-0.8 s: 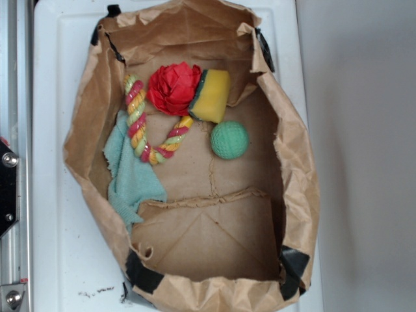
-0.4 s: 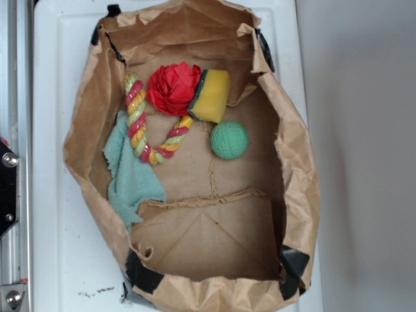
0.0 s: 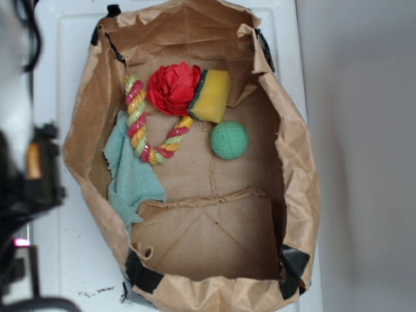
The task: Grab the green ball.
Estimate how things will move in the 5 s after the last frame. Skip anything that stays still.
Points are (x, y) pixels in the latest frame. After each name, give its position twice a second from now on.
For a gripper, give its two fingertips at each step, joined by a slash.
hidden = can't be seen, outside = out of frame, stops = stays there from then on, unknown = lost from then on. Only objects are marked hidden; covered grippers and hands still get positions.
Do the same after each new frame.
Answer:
yellow and green sponge: (211, 96) (211, 96) hidden hidden hidden hidden hidden hidden (224, 83) stops
robot's right gripper: (54, 146)/(64, 253) (189, 124)/(209, 209) (207, 115)/(235, 188) (208, 115)/(238, 187) (197, 120)/(257, 163) (208, 131)/(265, 160) (219, 130)/(274, 154) (229, 122)/(281, 148) (232, 107)/(282, 133) (233, 107)/(279, 135) (235, 112)/(266, 131)

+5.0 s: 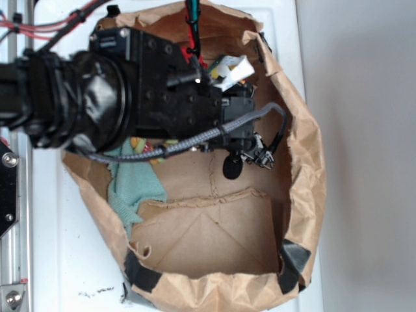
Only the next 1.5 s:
green ball: hidden (212, 149) (213, 135) (201, 135)
robot's right gripper: (235, 112)/(266, 131) (230, 113)/(248, 140) (238, 111)/(248, 147) (233, 112)/(242, 154)

